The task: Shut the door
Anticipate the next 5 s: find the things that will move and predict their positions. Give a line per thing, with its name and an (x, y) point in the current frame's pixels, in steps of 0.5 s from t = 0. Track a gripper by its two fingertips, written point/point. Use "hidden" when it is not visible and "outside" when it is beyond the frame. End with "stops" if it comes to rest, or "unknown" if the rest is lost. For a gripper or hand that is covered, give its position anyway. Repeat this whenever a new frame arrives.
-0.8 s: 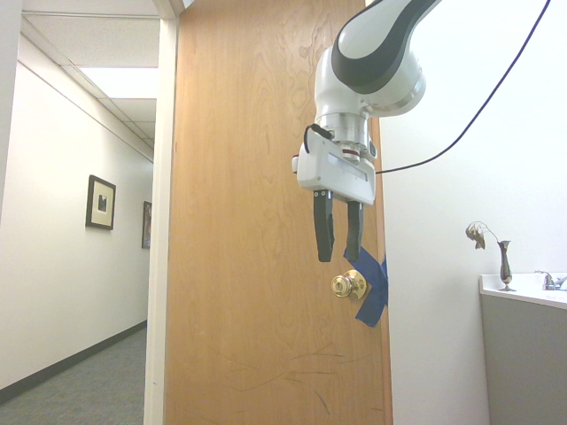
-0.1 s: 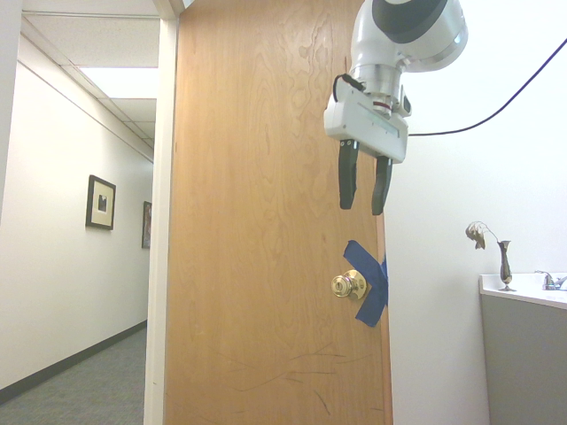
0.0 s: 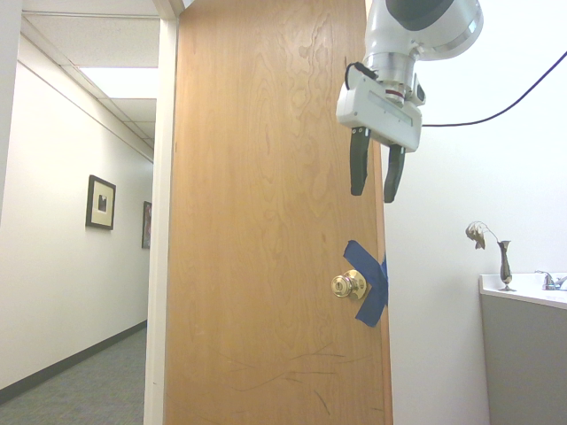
wooden door with brass knobs: (276, 217) (276, 217) (276, 217) (276, 217) (272, 217) (262, 217) (247, 217) (232, 217) (217, 217) (194, 217) (162, 217)
white gripper with black fingers: (356, 195)/(388, 202) (410, 180)/(447, 187) (439, 195)/(478, 201) (421, 219)/(457, 224) (377, 236)/(410, 244) (332, 240)/(363, 252) (311, 237)/(342, 249) (285, 240)/(318, 252) (260, 242)/(294, 254) (223, 239)/(259, 251) (169, 227)/(207, 238)

